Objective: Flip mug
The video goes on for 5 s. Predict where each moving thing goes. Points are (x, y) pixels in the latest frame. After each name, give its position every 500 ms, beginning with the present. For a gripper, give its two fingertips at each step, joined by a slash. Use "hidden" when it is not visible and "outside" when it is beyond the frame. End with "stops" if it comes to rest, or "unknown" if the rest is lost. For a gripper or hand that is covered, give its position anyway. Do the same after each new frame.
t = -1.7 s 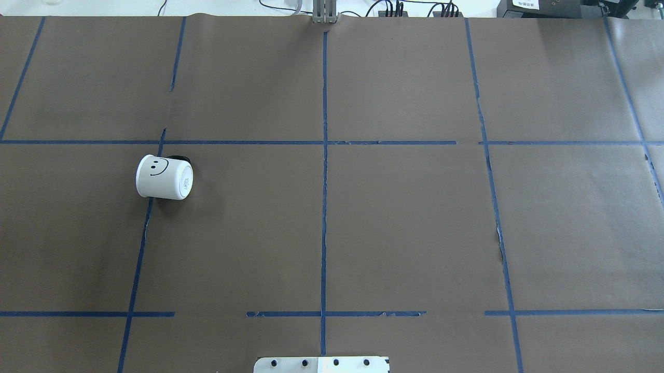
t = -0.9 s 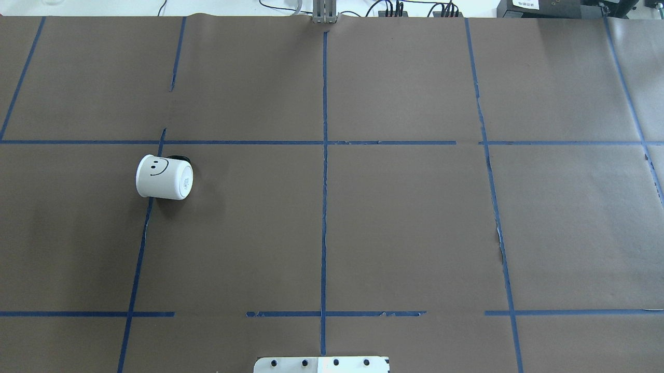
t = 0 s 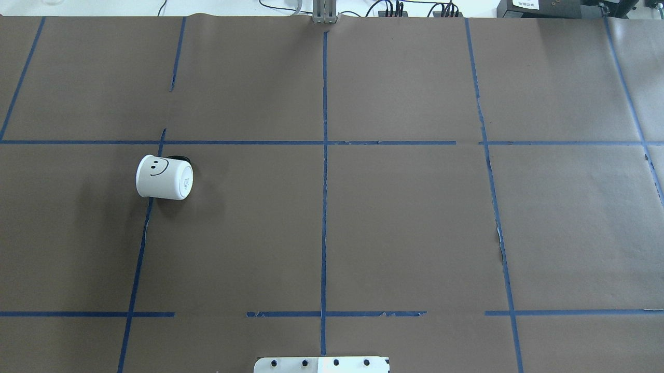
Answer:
robot's left gripper: outside (13, 117)/(40, 112) (49, 137)/(71, 128) (94, 156)/(111, 143) (121, 164)/(137, 152) (139, 169)/(155, 158) (149, 173)/(165, 163) (157, 173)/(167, 167) (161, 171)/(169, 165) (166, 169)/(171, 165) (174, 167)/(178, 163)

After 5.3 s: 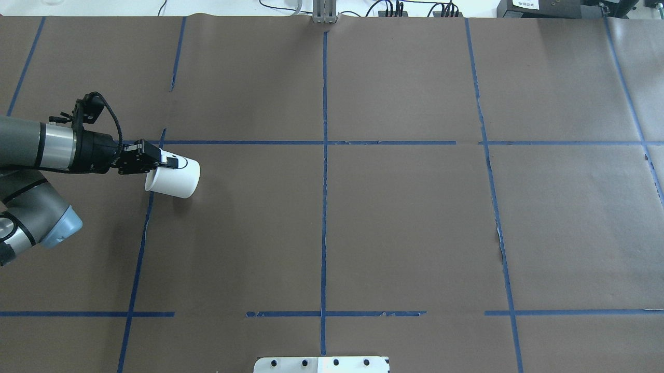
white smiley mug: (173, 175) (182, 172) (208, 166) (240, 153) (279, 140) (309, 157) (323, 164) (320, 172) (321, 183) (324, 189) (325, 190)
robot's left gripper: (176, 166)/(179, 164) (185, 163)/(187, 161) (215, 152)/(217, 150) (249, 137)/(251, 135) (293, 124)/(296, 122) (329, 146)/(332, 146) (344, 157)/(347, 158) (335, 171)/(338, 172) (339, 183)/(341, 183) (336, 186)/(348, 189) (324, 172)/(365, 180)

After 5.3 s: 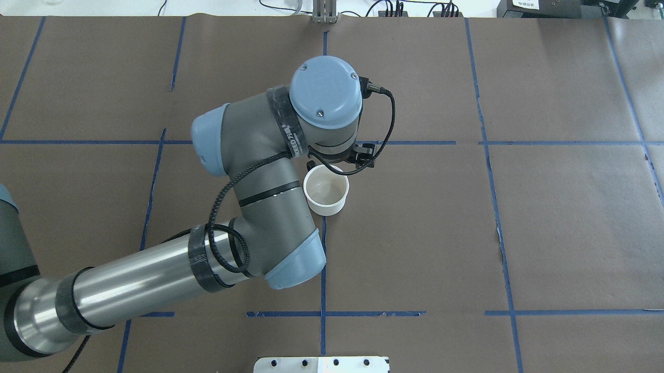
robot's left gripper: (311, 152)/(353, 162) (244, 106)/(285, 124) (155, 77)/(194, 96) (22, 69)/(63, 85) outside outside outside outside outside stops

